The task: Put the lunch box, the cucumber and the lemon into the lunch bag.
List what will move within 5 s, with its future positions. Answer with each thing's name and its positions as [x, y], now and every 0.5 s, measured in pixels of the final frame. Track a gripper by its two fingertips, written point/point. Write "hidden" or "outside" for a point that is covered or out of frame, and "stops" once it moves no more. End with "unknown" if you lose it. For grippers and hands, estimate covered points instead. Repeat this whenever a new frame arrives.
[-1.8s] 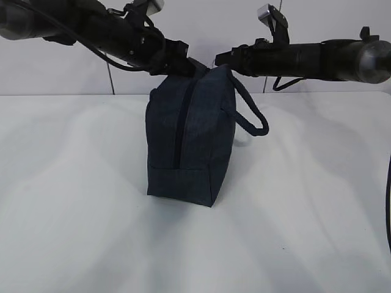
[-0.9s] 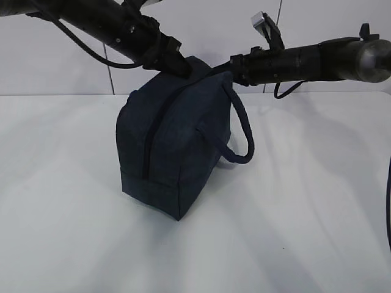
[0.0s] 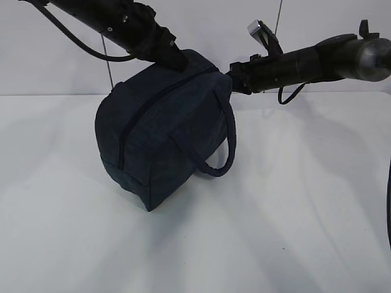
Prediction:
dark blue lunch bag: [162, 126] [161, 125] [150, 142] [147, 152] [144, 153] [142, 151] stops
robot's left gripper: [181, 61]/[182, 61] [181, 62]/[182, 62] [173, 76]/[174, 76] [175, 96]/[177, 96] [163, 94]/[178, 92] [130, 56]/[148, 53] [62, 22]/[87, 23] outside/[2, 74] outside outside outside
robot's right gripper: [221, 87]/[222, 87] [225, 73]/[237, 80] [229, 45]/[239, 52] [236, 44]/[250, 51] [231, 51]/[245, 58] [245, 35]/[265, 40] outside [340, 45]/[376, 37] outside outside outside

